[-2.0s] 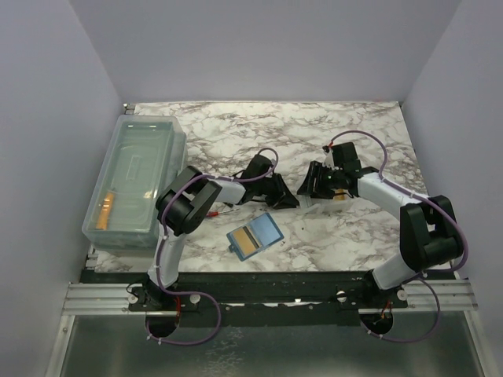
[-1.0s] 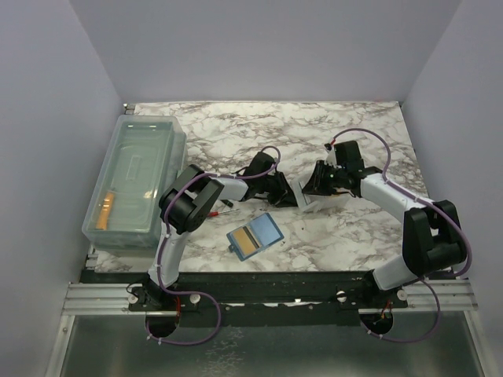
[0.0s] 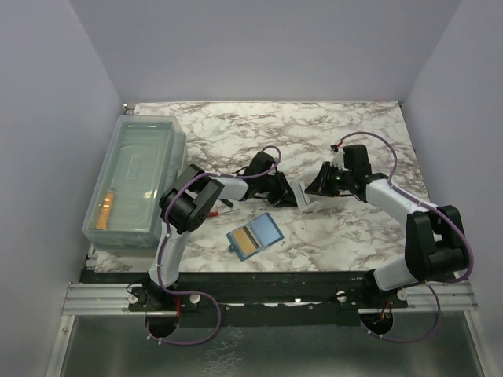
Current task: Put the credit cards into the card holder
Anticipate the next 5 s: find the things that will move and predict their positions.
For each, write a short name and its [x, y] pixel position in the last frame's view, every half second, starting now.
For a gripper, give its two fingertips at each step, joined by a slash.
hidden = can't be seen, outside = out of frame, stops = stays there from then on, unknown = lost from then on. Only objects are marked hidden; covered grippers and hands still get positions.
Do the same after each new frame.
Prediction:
white card tray: [323, 195] [322, 198] [323, 201] [327, 202] [329, 201] [330, 201] [331, 201] [330, 202] [328, 201] stops
robot's right gripper: [306, 191]/[306, 191] [307, 195]/[307, 195] [308, 196]/[308, 196] [314, 193]/[314, 193] [317, 194]/[317, 194] [319, 197]/[319, 197] [314, 188]/[324, 193] [305, 193]/[315, 199] [307, 194]/[311, 196] stops

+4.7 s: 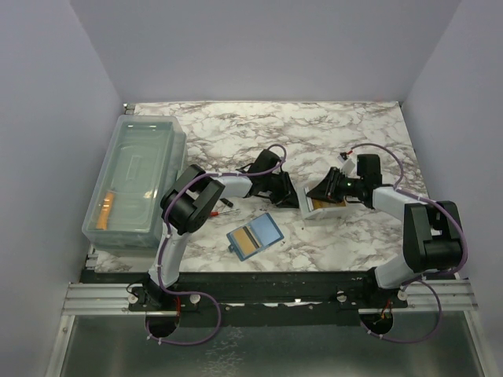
robot's right gripper: [307, 195]/[309, 196] [308, 197]/[310, 199] [309, 199]/[310, 201] [311, 200]/[311, 200] [317, 197]/[317, 197] [324, 198]/[324, 199] [318, 196]/[324, 199] [312, 195]/[321, 198] [310, 191]/[321, 195] [314, 195]/[329, 199] [308, 200]/[331, 203]

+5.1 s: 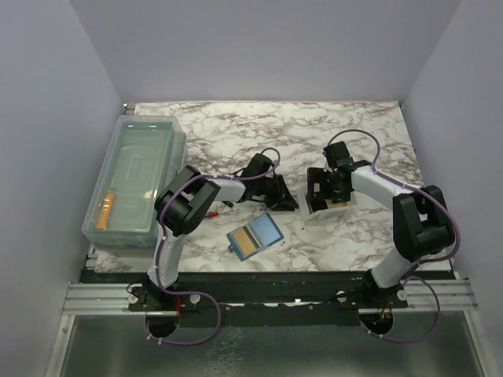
black card: [317, 203] [319, 202] [321, 201] [325, 196] [329, 192] [330, 191] [329, 191] [329, 191] [328, 192] [327, 195] [326, 196]
robot's left gripper: [294, 208]/[297, 206] [294, 208]/[297, 206] [293, 207]/[298, 204] [294, 197]/[303, 193] [312, 188]/[320, 186] [315, 190]/[322, 188] [315, 191]/[322, 189] [311, 195]/[318, 194] [315, 194]/[322, 192] [318, 187]/[323, 183] [320, 190]/[324, 185]
robot's right gripper: [308, 200]/[332, 202] [310, 199]/[333, 200] [316, 192]/[329, 193] [319, 188]/[331, 191] [327, 179]/[335, 186] [328, 178]/[333, 186] [327, 179]/[332, 187] [328, 177]/[332, 185] [327, 180]/[331, 188] [326, 183]/[329, 191] [325, 184]/[328, 192]

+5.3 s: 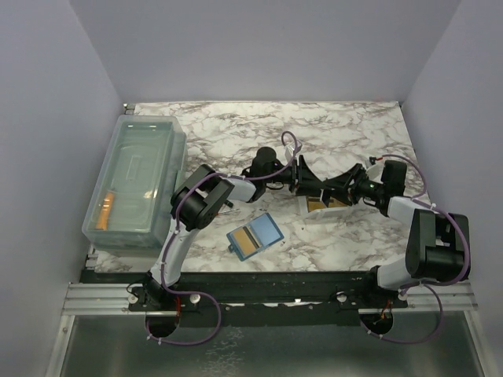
gold card with black stripe: [316, 202] [316, 202] [316, 201] [316, 199] [316, 195] [317, 189] [317, 191] [317, 193] [320, 194] [322, 190] [322, 185]
black card: [326, 196] [326, 195] [325, 194] [324, 193] [323, 192] [324, 191] [323, 189] [322, 186] [333, 195] [339, 196] [339, 197]
robot's left gripper: [321, 191]/[324, 185] [319, 193]/[321, 188] [316, 193]/[320, 187] [315, 192]/[318, 187] [314, 192]/[318, 186] [313, 190]/[316, 186] [314, 188]/[315, 186] [314, 190]/[314, 190] [316, 193]/[316, 193] [316, 183]/[316, 183] [317, 184]/[317, 184]
robot's right gripper: [325, 184]/[328, 192] [324, 182]/[326, 190] [324, 182]/[326, 190] [325, 182]/[326, 190] [325, 182]/[326, 190] [327, 182]/[327, 189] [327, 183]/[327, 190] [331, 183]/[335, 188] [336, 187]/[341, 193] [337, 180]/[348, 190] [332, 178]/[336, 187]

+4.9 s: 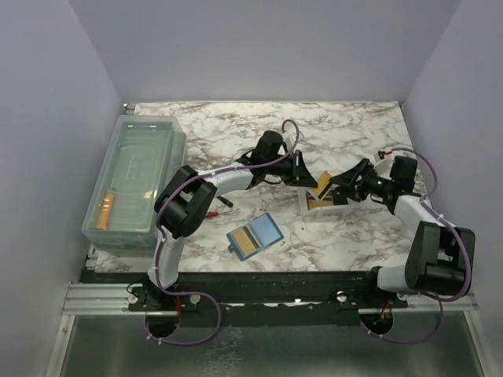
gold card with black stripe: [322, 185] [323, 185] [323, 184] [322, 184] [322, 184] [323, 183] [325, 183] [328, 182] [331, 181] [339, 176] [321, 185]
robot's left gripper: [316, 184]/[316, 184] [317, 185]/[317, 185] [316, 184]/[316, 184] [316, 184]/[316, 184] [316, 184]/[316, 184] [315, 185]/[315, 185] [316, 185]/[316, 185] [321, 184]/[321, 184] [320, 186]/[320, 186] [310, 190]/[321, 184] [299, 198]/[307, 193]
robot's right gripper: [332, 179]/[336, 188] [333, 178]/[335, 183] [333, 179]/[335, 185] [333, 177]/[336, 184] [333, 177]/[336, 182] [335, 176]/[336, 179] [333, 176]/[334, 178] [331, 178]/[331, 180] [332, 181]/[332, 181] [346, 173]/[346, 173] [318, 185]/[318, 185]

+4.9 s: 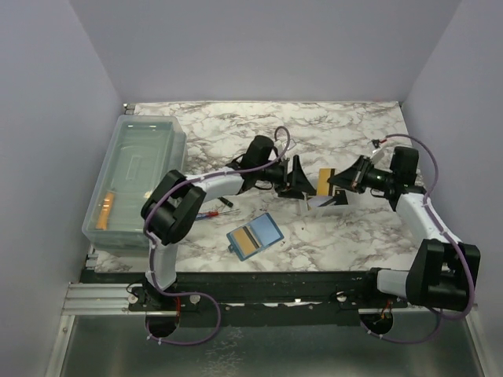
white card tray: [326, 199] hidden hidden hidden [330, 186] stops
gold card with black stripe: [326, 182] [299, 194] [272, 206] [257, 220] [250, 234] [249, 237] [250, 238] [250, 237] [251, 236] stops
robot's left gripper: [303, 196]/[314, 190] [285, 201]/[289, 196] [269, 206]/[269, 206] [242, 239]/[242, 239] [245, 239]/[245, 239] stops
robot's right gripper: [328, 180]/[328, 180] [296, 192]/[296, 192] [282, 200]/[284, 202] [267, 218]/[267, 218] stops

